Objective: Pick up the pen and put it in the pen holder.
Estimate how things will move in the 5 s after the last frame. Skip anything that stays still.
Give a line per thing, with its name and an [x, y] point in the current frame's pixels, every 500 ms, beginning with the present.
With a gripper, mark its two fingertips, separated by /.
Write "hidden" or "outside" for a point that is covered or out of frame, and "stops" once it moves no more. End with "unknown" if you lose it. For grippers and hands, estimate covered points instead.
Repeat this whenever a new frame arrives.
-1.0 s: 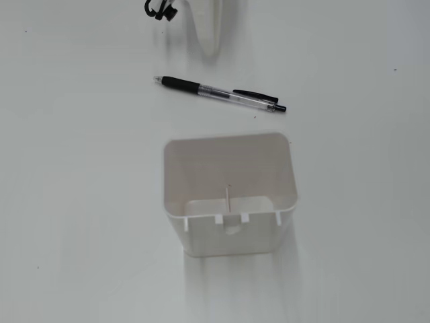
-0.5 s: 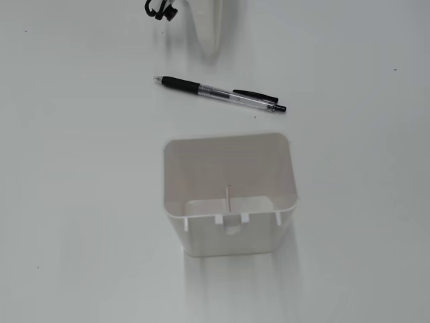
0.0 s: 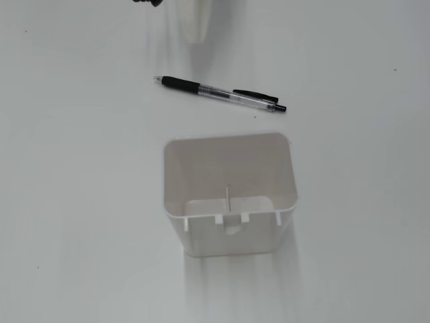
black and clear pen: [220, 94] [220, 94] [221, 95] [221, 95] [231, 80] [234, 65] hidden [309, 124] [277, 188] [237, 183] [246, 184]
white robot gripper: [192, 42]/[201, 40] [175, 61]/[200, 38] [196, 86]/[211, 60] [218, 111]/[223, 82] [230, 91]/[234, 78] [232, 74]/[241, 63] outside [278, 137]/[306, 131] [261, 196]/[288, 186] [217, 177]/[254, 168] [183, 140]/[235, 124]

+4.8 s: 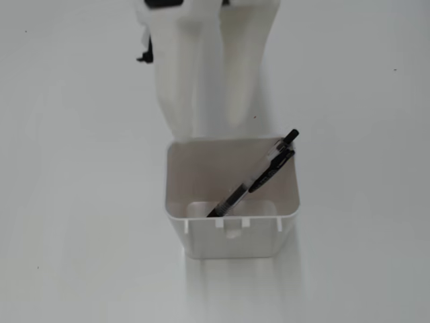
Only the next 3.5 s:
white robot gripper: [183, 140]/[235, 124] outside outside [190, 45]/[205, 36] [198, 60]/[208, 50] [204, 54]/[211, 49] stops

